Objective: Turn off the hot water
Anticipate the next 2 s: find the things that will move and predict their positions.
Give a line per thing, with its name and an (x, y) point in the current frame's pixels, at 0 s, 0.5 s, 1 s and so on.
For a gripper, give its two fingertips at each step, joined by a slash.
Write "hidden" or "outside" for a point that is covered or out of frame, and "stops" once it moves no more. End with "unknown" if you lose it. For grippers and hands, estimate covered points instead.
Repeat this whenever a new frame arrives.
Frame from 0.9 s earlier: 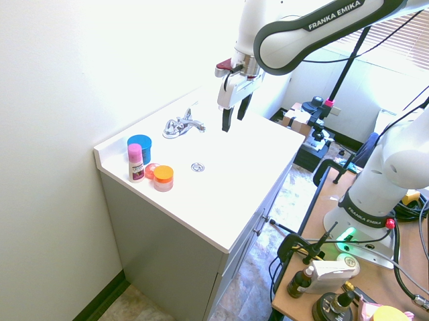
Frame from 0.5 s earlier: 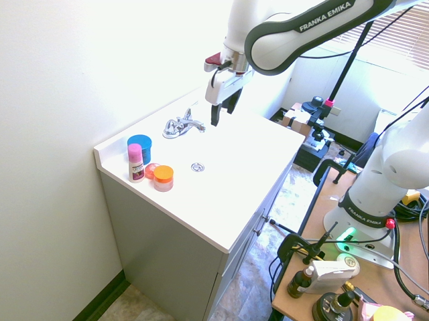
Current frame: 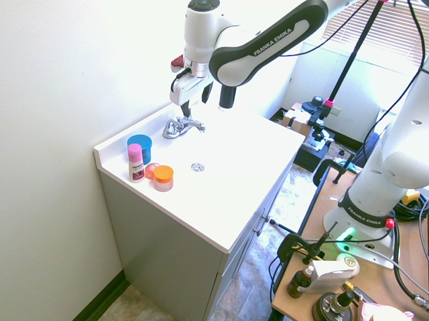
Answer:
robot gripper: (188, 116)/(204, 103) (184, 121)/(201, 106) (180, 126)/(197, 111) (168, 127)/(186, 112) (172, 122)/(190, 109)

